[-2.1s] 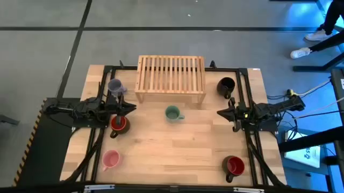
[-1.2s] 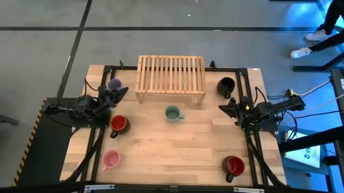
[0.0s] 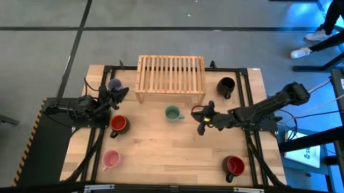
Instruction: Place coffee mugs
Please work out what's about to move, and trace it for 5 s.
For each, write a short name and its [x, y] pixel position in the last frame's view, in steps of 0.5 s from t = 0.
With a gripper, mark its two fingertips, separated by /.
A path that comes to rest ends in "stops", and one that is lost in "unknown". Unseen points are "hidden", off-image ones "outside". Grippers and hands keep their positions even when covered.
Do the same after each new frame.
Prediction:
green mug: [173, 114] [173, 114] [173, 114] [173, 114] [171, 114] [178, 97] [190, 68] [195, 59] [198, 59] stops
robot's right gripper: [190, 115]/[191, 114] [184, 120]/[188, 113] [180, 120]/[183, 114] [181, 118]/[181, 117] [178, 119]/[179, 118] [184, 105]/[184, 104] [196, 76]/[197, 75] [199, 66]/[200, 66] [201, 66]/[201, 66] stops

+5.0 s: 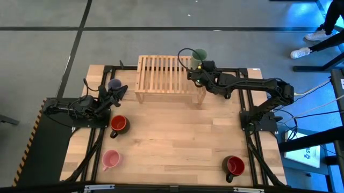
lavender mug: [116, 88] [116, 88] [116, 88] hidden hidden hidden hidden hidden hidden [124, 73] [141, 77]
robot's left gripper: [128, 86]/[128, 86] [128, 86]/[128, 86] [128, 87]/[128, 88] [124, 86]/[125, 87] [120, 87]/[121, 88] [116, 85]/[119, 87] [118, 90]/[120, 92] [118, 91]/[120, 93] [116, 88]/[116, 88] [124, 79]/[124, 79] [139, 84]/[139, 84]
robot's right gripper: [199, 66]/[202, 66] [196, 64]/[204, 62] [190, 85]/[195, 79] [186, 97]/[190, 91] [186, 96]/[191, 90] [186, 96]/[191, 90] [186, 96]/[191, 90] [186, 95]/[191, 89] [186, 95]/[191, 89] [180, 93]/[185, 87] [165, 92]/[170, 85]

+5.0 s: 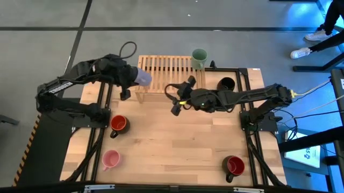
lavender mug: [141, 77] [152, 83] [155, 84] [155, 85] [161, 81] [176, 71] [179, 64] [179, 58] stops
robot's left gripper: [139, 84]/[139, 84] [150, 90]/[150, 90] [153, 91]/[153, 91] [153, 93]/[153, 93] [149, 84]/[150, 88] [131, 72]/[132, 76] stops
robot's right gripper: [165, 92]/[170, 85] [158, 91]/[162, 83] [156, 92]/[159, 86] [158, 91]/[158, 90] [165, 85]/[165, 84] [182, 76]/[183, 75] [183, 67]/[183, 66] [181, 61]/[181, 60] [180, 61]/[181, 60] [181, 62]/[182, 62] [178, 63]/[179, 63]

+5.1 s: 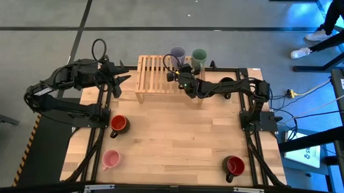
robot's left gripper: [129, 72]/[131, 75] [129, 72]/[131, 75] [129, 72]/[131, 75] [129, 72]/[131, 75] [131, 74]/[133, 77] [143, 94]/[144, 98] [142, 121]/[143, 124] [113, 139]/[115, 141] [108, 134]/[112, 137] [109, 132]/[113, 135] [112, 135]/[115, 138]
robot's right gripper: [178, 63]/[179, 63] [178, 65]/[179, 64] [176, 65]/[182, 63] [173, 61]/[179, 58] [169, 81]/[174, 75] [180, 110]/[183, 104] [196, 136]/[197, 129] [199, 138]/[200, 131] [200, 135]/[202, 129] stops

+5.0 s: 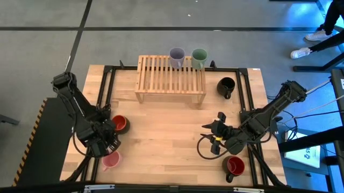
pink mug: [112, 160] [112, 160] [112, 160] [112, 160] [116, 154] [126, 139] [135, 123] [143, 103] [147, 75] [153, 61] [159, 59]
robot's left gripper: [112, 135]/[115, 138] [110, 134]/[114, 138] [102, 162]/[104, 167] [100, 169]/[103, 173] [103, 163]/[106, 168] [107, 164]/[107, 165] [122, 146]/[123, 147] [140, 105]/[141, 106] [142, 77]/[143, 78] [150, 74]/[151, 74] [154, 68]/[155, 68]

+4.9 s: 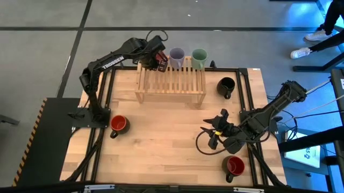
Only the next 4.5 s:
robot's left gripper: [154, 68]/[155, 68] [156, 66]/[157, 67] [156, 66]/[157, 66] [156, 64]/[158, 64] [155, 63]/[159, 64] [154, 62]/[158, 64] [155, 87]/[156, 91] [145, 112]/[146, 117] [120, 116]/[121, 120] [115, 113]/[116, 117]
robot's right gripper: [200, 127]/[203, 121] [201, 127]/[203, 121] [201, 127]/[203, 121] [201, 127]/[203, 121] [201, 127]/[203, 121] [200, 127]/[203, 122] [200, 128]/[203, 122] [193, 129]/[196, 123] [184, 122]/[186, 117] [182, 126]/[184, 120]

